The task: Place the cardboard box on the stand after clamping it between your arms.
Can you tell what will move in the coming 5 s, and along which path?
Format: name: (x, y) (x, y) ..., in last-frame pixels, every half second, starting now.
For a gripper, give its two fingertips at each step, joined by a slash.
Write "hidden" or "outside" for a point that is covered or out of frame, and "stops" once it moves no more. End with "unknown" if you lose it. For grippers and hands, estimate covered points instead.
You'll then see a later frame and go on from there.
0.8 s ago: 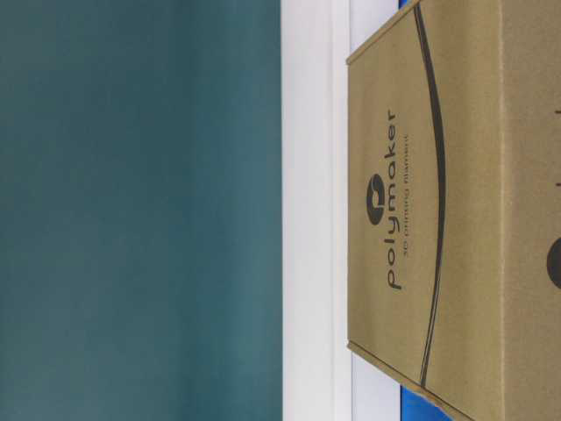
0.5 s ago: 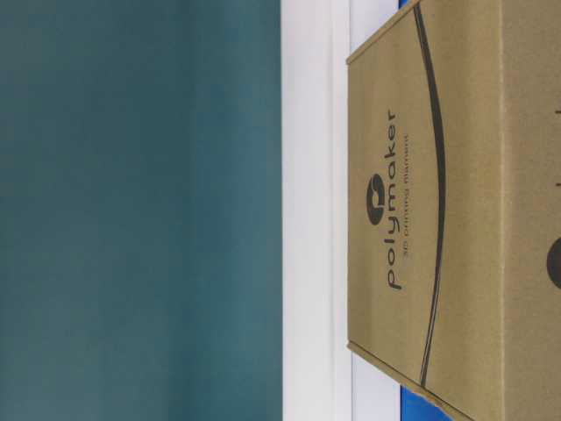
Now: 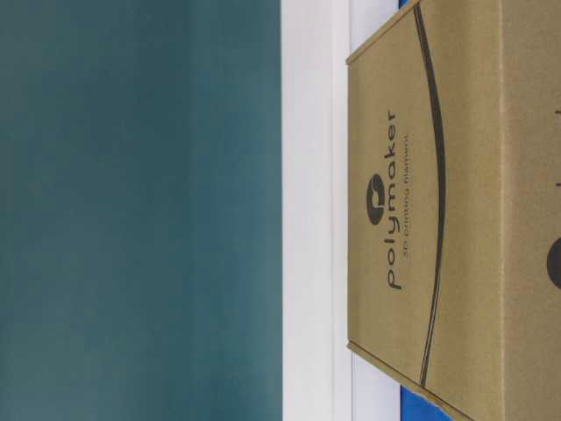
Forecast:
brown cardboard box: (486, 209) (486, 209) (486, 209) (484, 209) (474, 212) (463, 215) (213, 210) (202, 205) (212, 203) (223, 202) (234, 200)
left gripper: outside outside outside (421, 415)/(429, 419) (416, 400)/(424, 408) (410, 386)/(419, 397) (202, 373)/(210, 386) (202, 368)/(209, 382) (211, 354)/(217, 367) (220, 340)/(225, 352) (230, 327)/(233, 337)
right gripper: outside outside outside outside outside (421, 44)/(430, 32) (203, 37)/(210, 25) (203, 42)/(209, 28) (213, 56)/(220, 41) (223, 70)/(231, 54) (233, 84)/(243, 67)

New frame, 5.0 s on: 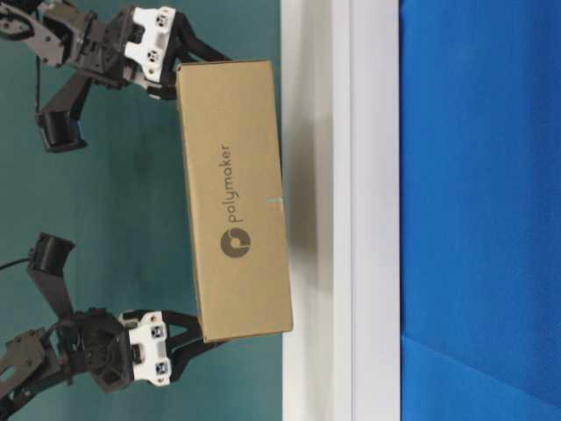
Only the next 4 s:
brown cardboard box: (234, 200) (252, 199) (270, 197) (278, 190) (281, 186) stops
left gripper: (230, 326)/(233, 337) (242, 323)/(244, 333) (254, 319)/(255, 329) (260, 313)/(262, 321) (244, 345)/(246, 351) (160, 368)/(176, 375) outside outside outside
right gripper: (233, 84)/(243, 68) (252, 85)/(263, 69) (271, 85)/(284, 70) (278, 77)/(292, 61) (266, 43)/(273, 36) outside outside outside outside

